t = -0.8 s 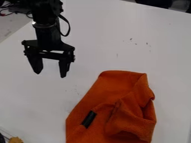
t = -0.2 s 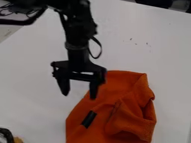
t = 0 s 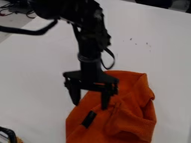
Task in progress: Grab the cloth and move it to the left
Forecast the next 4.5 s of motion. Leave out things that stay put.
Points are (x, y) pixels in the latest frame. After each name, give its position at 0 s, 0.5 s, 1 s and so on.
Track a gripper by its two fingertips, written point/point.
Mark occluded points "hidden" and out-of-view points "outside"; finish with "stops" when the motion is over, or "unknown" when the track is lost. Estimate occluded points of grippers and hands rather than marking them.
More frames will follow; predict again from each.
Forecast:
orange cloth: (113, 113) (114, 113) (107, 108) (88, 95) (69, 82) (67, 80) stops
black robot gripper: (76, 105)/(104, 110) (93, 115)/(118, 122) (95, 114)/(117, 123) (74, 96)/(95, 104) (54, 78)/(72, 84) (51, 73)/(69, 79) (47, 66)/(66, 71) (49, 58)/(71, 64) (57, 75)/(84, 79) (65, 91)/(96, 95)

